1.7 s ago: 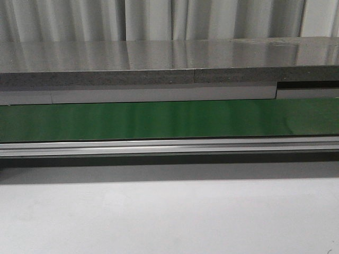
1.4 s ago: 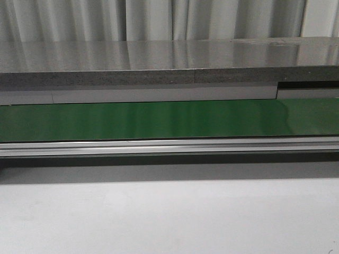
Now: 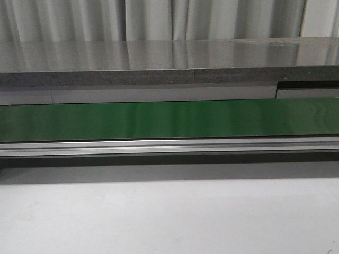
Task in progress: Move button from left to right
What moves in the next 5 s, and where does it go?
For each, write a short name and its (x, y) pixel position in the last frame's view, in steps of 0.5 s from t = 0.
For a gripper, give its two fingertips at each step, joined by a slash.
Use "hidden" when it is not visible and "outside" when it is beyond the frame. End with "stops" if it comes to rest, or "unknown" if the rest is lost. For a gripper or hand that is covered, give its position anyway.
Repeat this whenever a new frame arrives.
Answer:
black push button with yellow cap: hidden hidden hidden (20, 116) (45, 116) (70, 115) (96, 115) (122, 114) (147, 114) (173, 113) (199, 112)

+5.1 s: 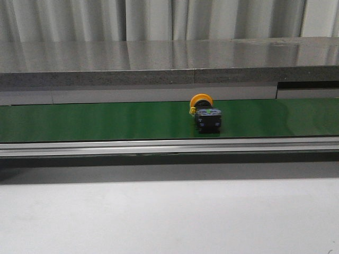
black push button with yellow cap: (206, 112) (231, 112) (257, 111) (284, 111) (299, 109) (314, 107) (323, 69) hidden hidden hidden hidden
robot's right gripper: outside outside outside (314, 65)/outside (299, 104)/(337, 103) (307, 120)/(328, 119) (325, 69)/outside outside outside outside outside

